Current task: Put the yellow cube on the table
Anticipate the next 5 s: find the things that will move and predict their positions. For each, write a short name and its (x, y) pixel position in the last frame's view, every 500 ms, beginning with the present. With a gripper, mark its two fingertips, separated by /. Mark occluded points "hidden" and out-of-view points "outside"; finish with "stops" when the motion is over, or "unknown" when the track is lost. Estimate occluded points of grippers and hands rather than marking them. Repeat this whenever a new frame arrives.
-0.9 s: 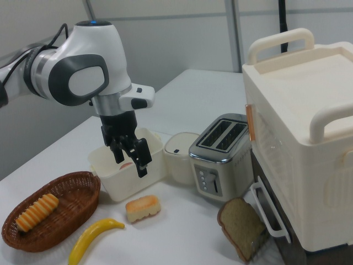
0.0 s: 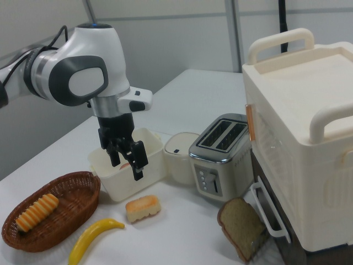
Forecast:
gripper: (139, 179)/(118, 166) (141, 184)/(121, 172) (149, 195)/(129, 184) (146, 201)/(136, 186) (141, 207)/(134, 191) (171, 207)/(151, 198) (219, 233)/(187, 226) outside outside outside outside

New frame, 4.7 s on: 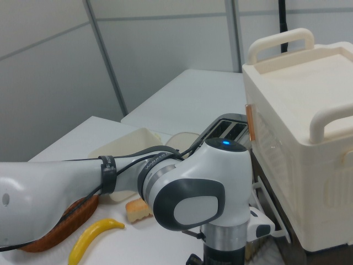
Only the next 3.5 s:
yellow cube: hidden hidden hidden (158, 238) (146, 229) (159, 238) (169, 245) (169, 245)
gripper: outside outside outside (166, 237)/(148, 232) (152, 226)/(138, 221) (163, 207)/(141, 198) (159, 187)/(137, 177) (155, 187)/(135, 171)

